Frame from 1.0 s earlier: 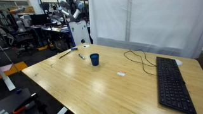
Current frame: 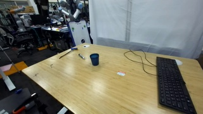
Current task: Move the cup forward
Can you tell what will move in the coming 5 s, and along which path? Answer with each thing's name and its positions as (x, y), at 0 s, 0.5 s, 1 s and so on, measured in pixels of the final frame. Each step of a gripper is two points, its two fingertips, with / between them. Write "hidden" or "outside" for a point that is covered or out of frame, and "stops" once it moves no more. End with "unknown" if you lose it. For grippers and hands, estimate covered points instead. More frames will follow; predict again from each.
gripper: (48, 16)/(43, 14) (75, 25)/(68, 23) (75, 27)/(69, 25) (92, 39)/(83, 36) (98, 45)/(89, 43) (100, 48)/(92, 45) (100, 50)/(92, 47) (101, 53)/(93, 50) (101, 57)/(93, 54) (101, 60)/(94, 56) (99, 61)/(96, 59)

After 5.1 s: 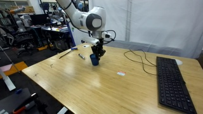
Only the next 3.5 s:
blue cup: (95, 60) (92, 60) (84, 61) (77, 64) (76, 67) stops
gripper: (99, 60)/(97, 59) (96, 60)/(95, 59) (88, 61)/(88, 61) (82, 63)/(81, 63) (81, 65)/(80, 65) (82, 65)/(81, 65) (84, 66)/(77, 66) (90, 60)/(78, 61)

